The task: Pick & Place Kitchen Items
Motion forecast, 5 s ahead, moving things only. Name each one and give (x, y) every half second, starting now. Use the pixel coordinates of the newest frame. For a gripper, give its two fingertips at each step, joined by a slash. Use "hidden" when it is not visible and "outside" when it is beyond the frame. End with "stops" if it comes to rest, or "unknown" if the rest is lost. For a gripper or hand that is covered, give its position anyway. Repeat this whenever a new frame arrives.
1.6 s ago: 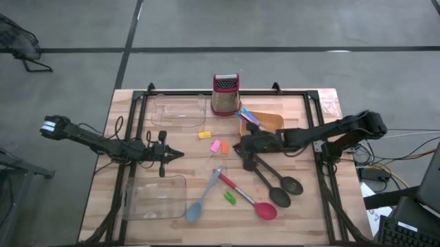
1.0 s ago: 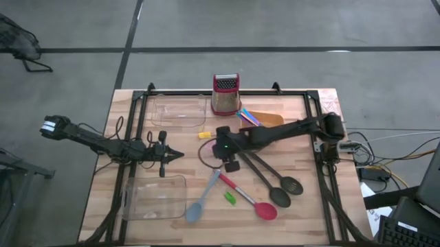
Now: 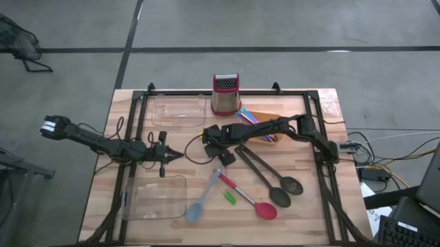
robot's right gripper: (216, 154)/(212, 145) (217, 156)/(214, 149) (216, 155)/(215, 154) (213, 158)/(213, 157) (212, 158)/(209, 151) (214, 157)/(210, 148) (217, 157)/(215, 152) (216, 159)/(216, 157) (217, 158)/(217, 158) (224, 154)/(223, 152) (226, 160)/(222, 150)

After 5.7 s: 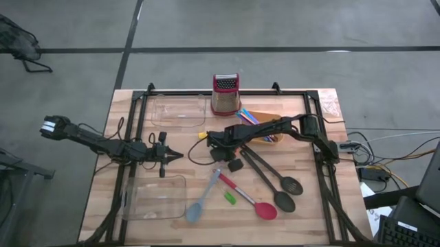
pink silicone brush with clear handle: (215, 158) (214, 154) (212, 145) (197, 122) (188, 113) stops
robot's right gripper: (223, 160)/(223, 159) (221, 155)/(220, 154) (218, 138)/(218, 138) (201, 112)/(201, 112) (195, 111)/(195, 110) (195, 119)/(197, 114) (214, 135)/(214, 135) (251, 145)/(251, 145) (265, 143)/(265, 143) (275, 138)/(275, 138) (279, 141)/(279, 141)

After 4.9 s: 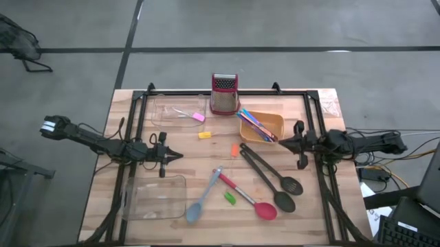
robot's left gripper: (183, 155)/(183, 156) (183, 155)/(183, 156) (183, 155)/(183, 156) (183, 155)/(183, 156) (171, 122)/(172, 123) (205, 126)/(207, 131) (223, 127)/(227, 139) (218, 126)/(220, 137) (217, 128)/(217, 139) (218, 128)/(217, 138) (220, 127)/(220, 136)

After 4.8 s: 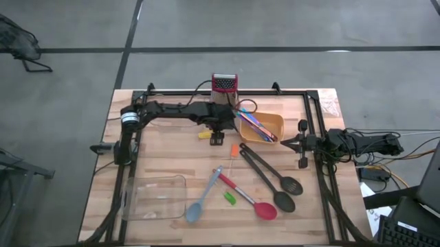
yellow silicone brush with clear handle: (217, 134) (217, 134) (216, 135) (219, 134) hidden (221, 133) (221, 133) hidden hidden hidden (181, 112)
robot's left gripper: (223, 124)/(223, 134) (219, 130)/(218, 139) (220, 138)/(219, 140) (219, 146)/(219, 146) (214, 133)/(213, 137) (212, 132)/(209, 141) (210, 133)/(207, 142) (212, 139)/(211, 141) (209, 137)/(209, 138) (200, 119)/(200, 120) (172, 112)/(172, 114)

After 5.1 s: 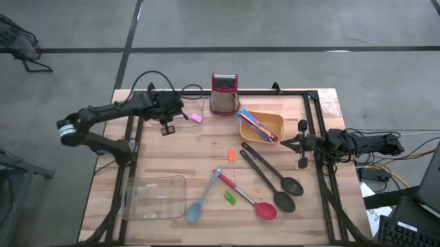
robot's left gripper: (168, 113)/(169, 115) (167, 116)/(168, 118) (167, 114)/(168, 118) (178, 110)/(180, 118) (211, 127)/(210, 135) (230, 142)/(227, 150) (234, 152)/(229, 158) (236, 153)/(230, 159) (230, 160)/(226, 164) (229, 161)/(227, 163) (229, 161)/(229, 161)

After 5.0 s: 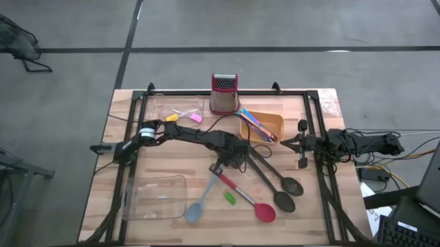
orange silicone brush with clear handle: (234, 165) (237, 167) (239, 167) (240, 167) (243, 165) (242, 165) (241, 165) (241, 164) (242, 162) (239, 160) (238, 160)
robot's left gripper: (229, 161)/(229, 161) (232, 156)/(228, 162) (232, 158)/(227, 166) (230, 161)/(229, 164) (232, 159)/(232, 160) (233, 152)/(233, 153) (237, 153)/(234, 162) (233, 153)/(230, 161) (230, 160)/(230, 161) stops

